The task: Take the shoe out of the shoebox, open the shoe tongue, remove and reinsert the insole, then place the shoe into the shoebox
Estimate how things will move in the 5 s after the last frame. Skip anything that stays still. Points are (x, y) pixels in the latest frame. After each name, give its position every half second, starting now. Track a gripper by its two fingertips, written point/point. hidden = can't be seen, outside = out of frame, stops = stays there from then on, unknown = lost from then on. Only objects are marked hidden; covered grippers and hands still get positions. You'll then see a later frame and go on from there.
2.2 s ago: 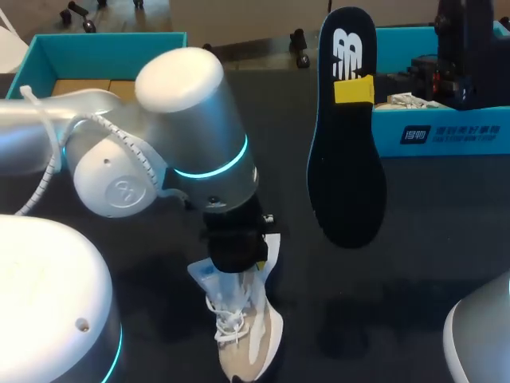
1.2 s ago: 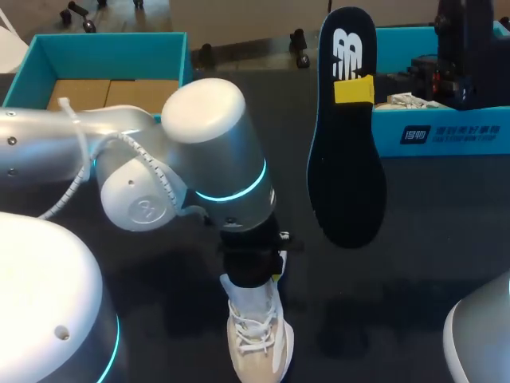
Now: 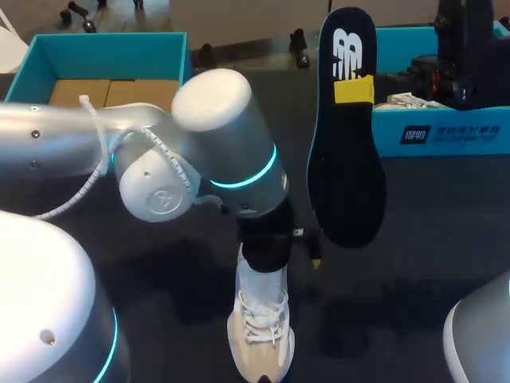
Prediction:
black and blue insole: (347, 134) (347, 134) (347, 134) (347, 134) (347, 134) (350, 131) (359, 123) (366, 113) (374, 102) (368, 115) (353, 117)
robot's left gripper: (313, 263)/(273, 265) (325, 209)/(284, 226) (302, 168)/(270, 197) (296, 139)/(277, 176) (288, 126)/(279, 168) (286, 115)/(280, 156) (282, 109)/(277, 150) stops
robot's right gripper: (334, 94)/(334, 94) (334, 94)/(334, 94) (335, 94)/(334, 94) (334, 94)/(334, 94) (334, 94)/(334, 94) (334, 94)/(334, 94) (358, 76)/(357, 76) (364, 62)/(364, 62) (365, 57)/(365, 57) (358, 76)/(358, 78) (345, 74)/(345, 75)

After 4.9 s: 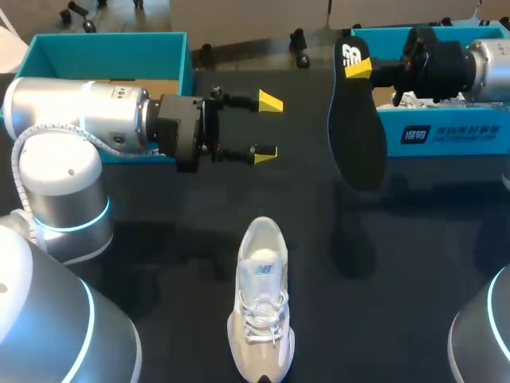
black and blue insole: (356, 116) (342, 121) (323, 128) (323, 128) (323, 128) (323, 128) (323, 127) (324, 126) (326, 124) (327, 122) (309, 131)
robot's left gripper: (282, 109)/(277, 150) (282, 109)/(277, 150) (282, 109)/(277, 150) (281, 106)/(277, 144) (302, 107)/(301, 144) (316, 103)/(314, 138) (319, 108)/(317, 125) (322, 109)/(320, 122) (321, 109)/(320, 118) (322, 114)/(322, 117) (314, 117)/(313, 119)
robot's right gripper: (345, 75)/(345, 76) (330, 82)/(330, 83) (313, 87)/(313, 88) (314, 87)/(313, 88) (314, 88)/(313, 89) (313, 87)/(313, 88) (313, 87)/(313, 88) (313, 87)/(313, 88) (313, 87)/(313, 89) (313, 87)/(313, 89) (314, 84)/(310, 104)

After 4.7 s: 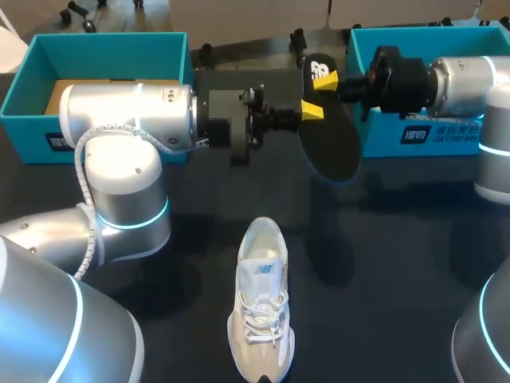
black and blue insole: (328, 121) (297, 137) (266, 152) (237, 150) (228, 143) (230, 138) (227, 132) (228, 130) (236, 140) (243, 144) (249, 145)
robot's left gripper: (322, 115)/(322, 117) (301, 123)/(300, 125) (261, 142)/(260, 145) (228, 142)/(228, 146) (222, 141)/(221, 145) (223, 139)/(222, 142) (219, 137)/(218, 139) (223, 130)/(223, 130) (233, 134)/(233, 133) (245, 136)/(245, 134) (249, 132)/(249, 130)
robot's right gripper: (313, 86)/(313, 90) (317, 86)/(311, 116) (322, 92)/(315, 127) (322, 92)/(315, 127) (322, 92)/(315, 127) (322, 92)/(315, 127) (322, 92)/(315, 127) (322, 92)/(315, 127) (322, 92)/(315, 127) (322, 92)/(315, 127) (316, 99)/(313, 133)

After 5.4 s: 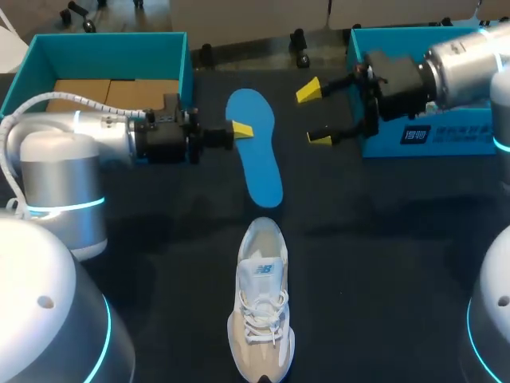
robot's right gripper: (296, 101)/(308, 136) (287, 93)/(312, 133) (277, 70)/(311, 111) (261, 78)/(309, 101) (238, 96)/(291, 106) (217, 113)/(272, 115) (214, 109)/(270, 117) (249, 104)/(299, 124) (265, 107)/(306, 135) (273, 113)/(304, 145) (279, 121)/(301, 154)

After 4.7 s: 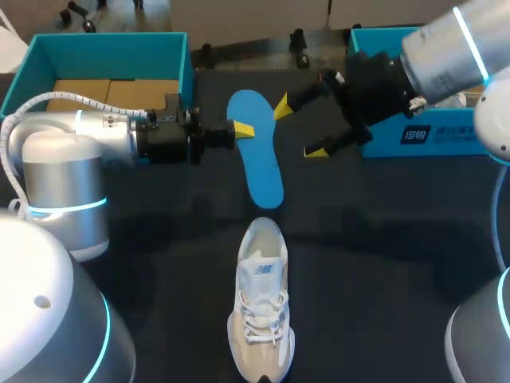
black and blue insole: (255, 147) (255, 147) (247, 140) (235, 129) (226, 112) (230, 117) (234, 123) (238, 129) (240, 137) (242, 145) (240, 146)
robot's left gripper: (253, 134)/(253, 132) (253, 134)/(253, 132) (244, 129)/(244, 127) (233, 127)/(233, 126) (226, 121)/(226, 122) (229, 122)/(229, 124) (228, 123)/(228, 126) (237, 126)/(237, 129) (237, 129)/(238, 131) (242, 135)/(243, 137) (236, 132)/(236, 133)

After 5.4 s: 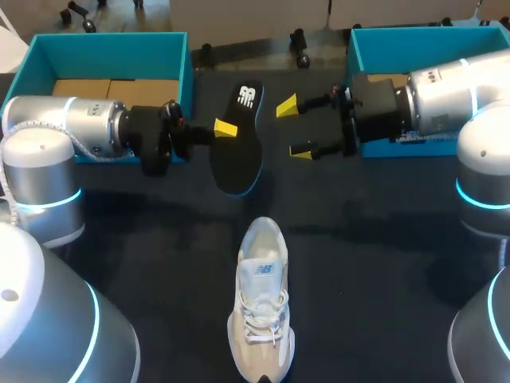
black and blue insole: (237, 142) (241, 141) (245, 141) (248, 140) (248, 140) (248, 140) (248, 140) (248, 140) (248, 143) (255, 141) (265, 144)
robot's left gripper: (236, 133)/(236, 135) (242, 134)/(242, 136) (247, 132)/(247, 134) (247, 132)/(247, 134) (247, 132)/(247, 134) (247, 132)/(247, 134) (247, 132)/(247, 134) (247, 132)/(247, 134) (247, 132)/(247, 134) (223, 129)/(219, 153) (204, 135)/(193, 164)
robot's right gripper: (277, 116)/(289, 150) (266, 132)/(278, 164) (256, 138)/(269, 168) (250, 139)/(261, 162) (248, 146)/(255, 159) (247, 149)/(253, 160) (247, 148)/(252, 159) (247, 148)/(252, 157) (250, 152)/(251, 154) (258, 151)/(259, 152) (267, 154)/(267, 155)

